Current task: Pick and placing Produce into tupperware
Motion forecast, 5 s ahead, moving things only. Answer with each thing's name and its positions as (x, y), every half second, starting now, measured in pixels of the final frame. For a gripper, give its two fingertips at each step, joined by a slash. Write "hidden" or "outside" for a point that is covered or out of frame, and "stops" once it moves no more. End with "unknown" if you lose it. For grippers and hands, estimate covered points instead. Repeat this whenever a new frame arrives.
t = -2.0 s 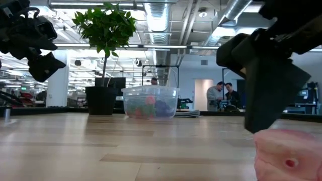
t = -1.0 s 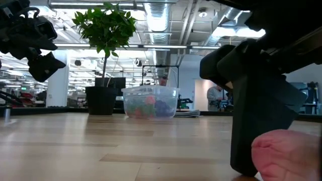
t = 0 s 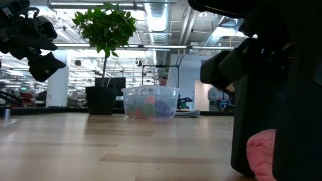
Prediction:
pink toy produce piece: (290, 160) (290, 160) (290, 160) (295, 159) (255, 91) (162, 37) (145, 18) (147, 32) (154, 46) (156, 54) (151, 64)
robot's left gripper: (64, 65)/(56, 50) (64, 65)/(56, 50) (64, 65)/(56, 50) (64, 65)/(56, 50) (64, 65)/(56, 51) (65, 65)/(56, 51) (67, 65)/(58, 50) (68, 65)/(60, 51) (68, 65)/(61, 51) (70, 65)/(63, 52) (71, 66)/(65, 53)
robot's right gripper: (287, 172)/(245, 163) (287, 172)/(246, 163) (289, 171)/(246, 163) (299, 166)/(251, 161) (239, 90)/(218, 108) (155, 35)/(155, 52) (140, 14)/(142, 24) (143, 28)/(145, 34) (150, 45)/(153, 48) (151, 51)/(155, 54) (148, 60)/(152, 63)

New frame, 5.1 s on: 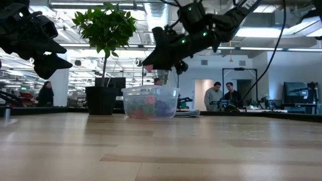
pink toy produce piece: (149, 66) (138, 77) (142, 82) (139, 91) (137, 100) (135, 105) stops
robot's left gripper: (71, 65)/(65, 53) (71, 65)/(66, 52) (71, 65)/(66, 52) (71, 65)/(66, 52) (71, 65)/(66, 52) (72, 65)/(66, 53) (72, 67)/(67, 54) (76, 56)/(69, 45) (82, 40)/(75, 32) (82, 31)/(74, 22) (82, 20)/(73, 11)
robot's right gripper: (144, 63)/(148, 67) (133, 74)/(137, 79) (137, 80)/(142, 84) (137, 80)/(142, 84) (137, 79)/(144, 86) (141, 44)/(147, 52) (174, 37)/(180, 46) (191, 16)/(192, 25) (215, 8)/(211, 20) (228, 10)/(222, 23) outside/(243, 13)

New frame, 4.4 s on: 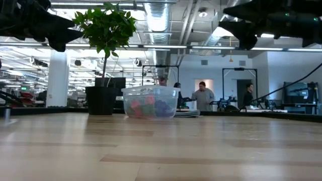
robot's left gripper: (83, 34)/(75, 26) (82, 26)/(73, 16) (82, 17)/(73, 8) (83, 17)/(75, 9) (80, 12)/(71, 5) (80, 8)/(70, 0) (82, 22)/(72, 15) (84, 41)/(75, 36) stops
robot's right gripper: (222, 12)/(218, 24) (249, 1)/(240, 16) outside/(253, 7) (264, 5)/(255, 17) (261, 13)/(253, 25) (262, 10)/(253, 23) (258, 22)/(251, 32) (257, 39)/(251, 49) stops

